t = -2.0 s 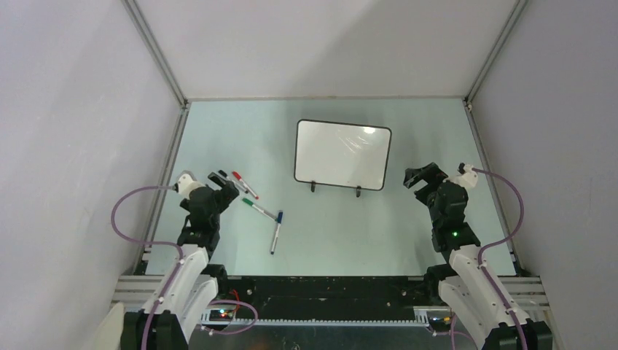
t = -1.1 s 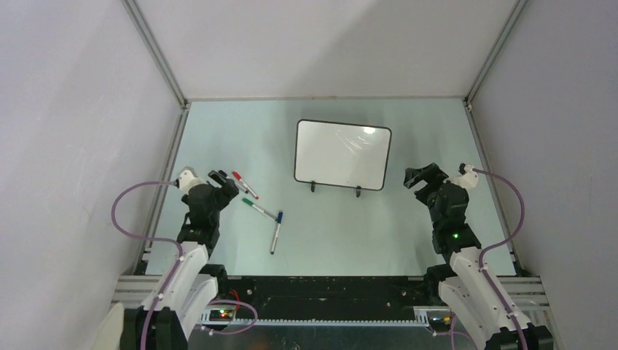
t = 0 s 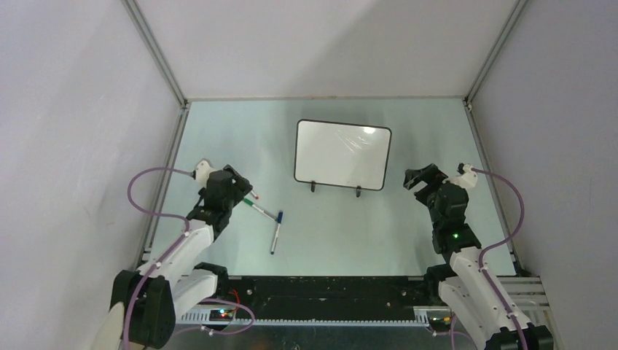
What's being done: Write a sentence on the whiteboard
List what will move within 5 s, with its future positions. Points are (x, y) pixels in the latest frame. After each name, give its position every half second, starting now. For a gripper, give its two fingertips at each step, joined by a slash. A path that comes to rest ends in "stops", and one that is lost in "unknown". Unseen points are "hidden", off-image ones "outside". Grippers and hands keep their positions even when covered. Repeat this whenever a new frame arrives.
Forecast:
red marker with white barrel: (246, 186) (246, 186) (246, 186) (248, 182) (250, 177) (255, 179) (300, 182) (344, 194) (339, 194) (328, 205) (323, 212)
red marker cap: hidden hidden hidden hidden hidden hidden (300, 166) (349, 178) (342, 179) (325, 191) (317, 198)
robot's left gripper: (230, 195)/(245, 182) (231, 186)/(245, 175) (244, 189)/(256, 180) (247, 186)/(256, 179) (246, 187)/(254, 180) (257, 185)/(257, 185) (294, 188)/(294, 188) (344, 203)/(344, 203) (329, 192)/(341, 202) (309, 186)/(323, 194) (314, 190)/(318, 192)
robot's right gripper: (408, 170)/(427, 184) (407, 171)/(426, 185) (407, 172)/(426, 185) (406, 172)/(425, 185) (406, 172)/(425, 185) (404, 172)/(423, 184) (354, 186)/(372, 181) (341, 192)/(351, 185) (343, 188)/(344, 188) (321, 203)/(322, 203) (319, 206)/(319, 206)

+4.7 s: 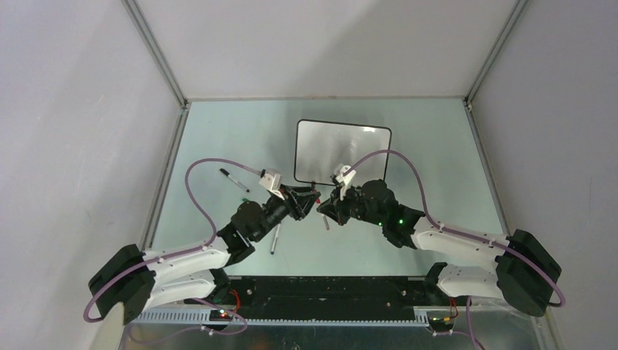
red marker with white barrel: (323, 214) (323, 211) (317, 206) (307, 197) (299, 189) (299, 189) (300, 192) (333, 195) (369, 197) (373, 201) (370, 183)
red marker cap: (318, 202) (317, 194) (308, 190) (294, 183) (286, 178) (286, 178) (280, 180) hidden hidden hidden hidden
robot's left gripper: (311, 188)/(318, 192) (318, 191)/(322, 194) (317, 191)/(318, 192) (298, 179)/(298, 179) (292, 175)/(291, 175) (295, 176)/(295, 176) (292, 176)/(292, 176) (247, 171)/(248, 170) (244, 186)/(246, 185) (258, 194)/(260, 193) (252, 192)/(276, 186)
robot's right gripper: (319, 206)/(319, 206) (320, 206)/(320, 206) (316, 208)/(323, 199) (309, 199)/(322, 187) (303, 192)/(311, 186) (301, 190)/(305, 187) (302, 189)/(303, 189) (334, 199)/(335, 198) (363, 190)/(365, 190) (376, 201)/(377, 201) (368, 186)/(369, 186)

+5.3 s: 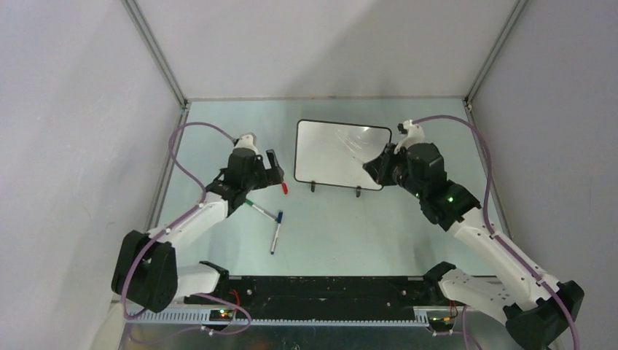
red marker with white barrel: (366, 165) (373, 172) (384, 178) (383, 180) (381, 186) (385, 193) (387, 195) (386, 190) (378, 187) stops
robot's left gripper: (257, 177)/(281, 173) (283, 162)/(302, 165) (300, 157)/(309, 160) (302, 173)/(308, 176) (301, 170)/(308, 173) (304, 161)/(310, 163) (297, 167)/(304, 169) (292, 156)/(300, 157) (301, 159)/(306, 160) (308, 167)/(308, 167) (303, 181)/(303, 181)
robot's right gripper: (367, 165)/(368, 165) (372, 173)/(373, 172) (384, 178)/(385, 178) (382, 180)/(384, 180) (379, 184)/(380, 184) (384, 195)/(385, 195) (388, 193)/(389, 194) (384, 188)/(385, 189) (375, 185)/(376, 185) stops

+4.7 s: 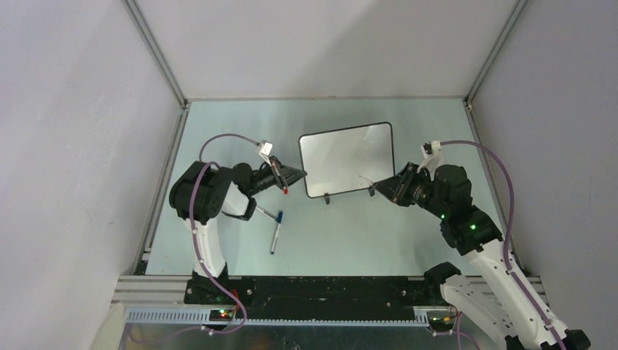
robot's left gripper: (306, 172)/(306, 172) (301, 182)/(304, 184) (296, 177)/(306, 184) (287, 155)/(305, 161) (255, 142)/(280, 142) (265, 154)/(289, 159) (272, 158)/(293, 166) (273, 150)/(288, 157) (274, 152)/(287, 156) (282, 152)/(291, 155) (289, 154)/(295, 157)

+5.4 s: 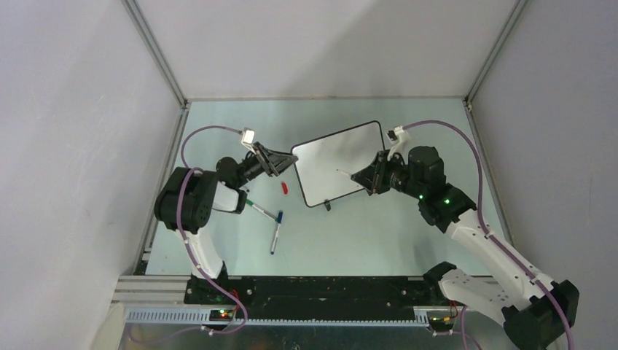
red marker with white barrel: (353, 177) (337, 169) (329, 164) (326, 161) (323, 159) (324, 159) (324, 160) (326, 160) (343, 154) (408, 135) (407, 142)
robot's right gripper: (354, 176)/(355, 175) (338, 168)/(339, 167) (324, 158)/(325, 158) (321, 158)/(322, 158) (322, 157)/(323, 156) (322, 157)/(323, 157) (322, 157)/(324, 157) (323, 158)/(324, 158) (341, 148)/(342, 147) (406, 131)/(407, 132) (391, 140)/(392, 141)

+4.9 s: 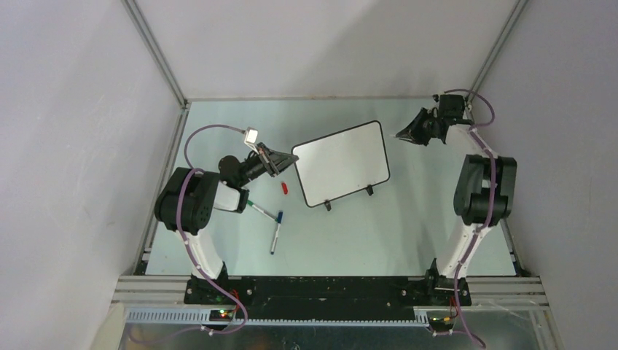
black-framed whiteboard: (340, 163) (341, 170) (343, 177) stops
red marker with white barrel: (408, 138) (404, 153) (407, 162) (394, 150) (344, 151) (316, 159) (312, 162) (311, 164) stops
robot's right gripper: (398, 136)/(399, 136) (385, 154)/(385, 155) (390, 163)/(391, 164) (409, 139)/(410, 140) (331, 146)/(332, 146) (315, 158)/(317, 157) (310, 162)/(311, 161) (311, 163)/(312, 162) stops

